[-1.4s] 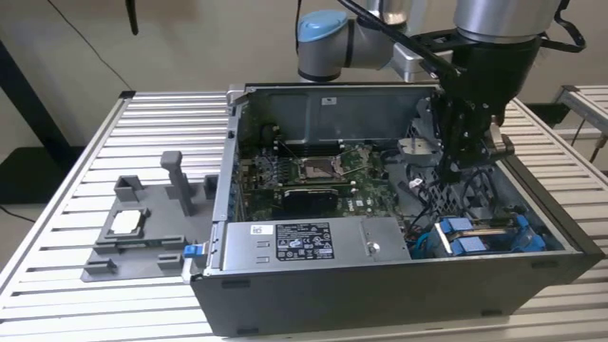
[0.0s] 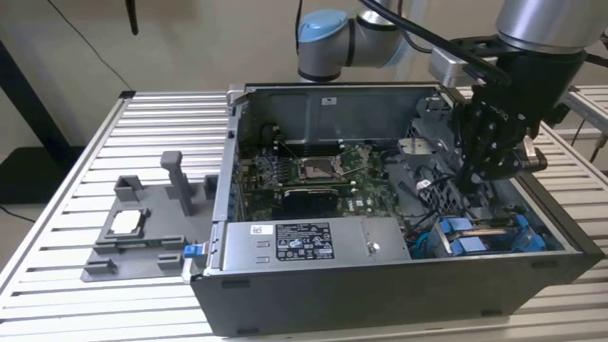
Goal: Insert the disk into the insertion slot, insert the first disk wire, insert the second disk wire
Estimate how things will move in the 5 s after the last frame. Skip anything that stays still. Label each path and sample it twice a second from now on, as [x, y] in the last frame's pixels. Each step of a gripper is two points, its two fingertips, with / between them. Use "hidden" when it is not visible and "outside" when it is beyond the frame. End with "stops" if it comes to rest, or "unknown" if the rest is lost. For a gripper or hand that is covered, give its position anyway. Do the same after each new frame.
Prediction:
black disk cable: [439, 182] [443, 180] [447, 180] [450, 181] stops
gripper: [462, 187]/[465, 190] [468, 193]/[471, 196] [474, 199]/[477, 203] [480, 203]/[482, 206] [483, 205]/[486, 209] [484, 206]/[486, 210] [482, 207]/[484, 211] [481, 208]/[484, 212] stops

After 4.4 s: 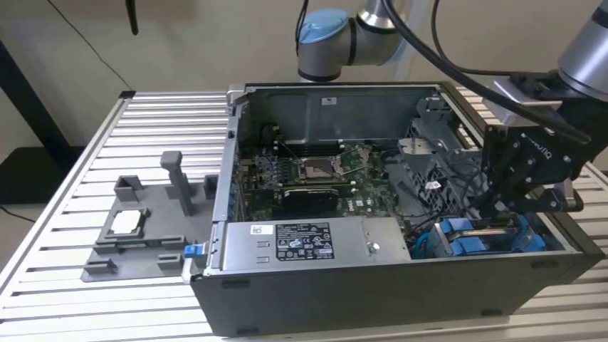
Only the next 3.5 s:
gripper: [482, 210]/[484, 214] [482, 212]/[484, 216] [481, 213]/[484, 217] [481, 214]/[484, 218] [481, 216]/[483, 220] [480, 216]/[483, 220] [482, 207]/[489, 218] [488, 196]/[497, 209]

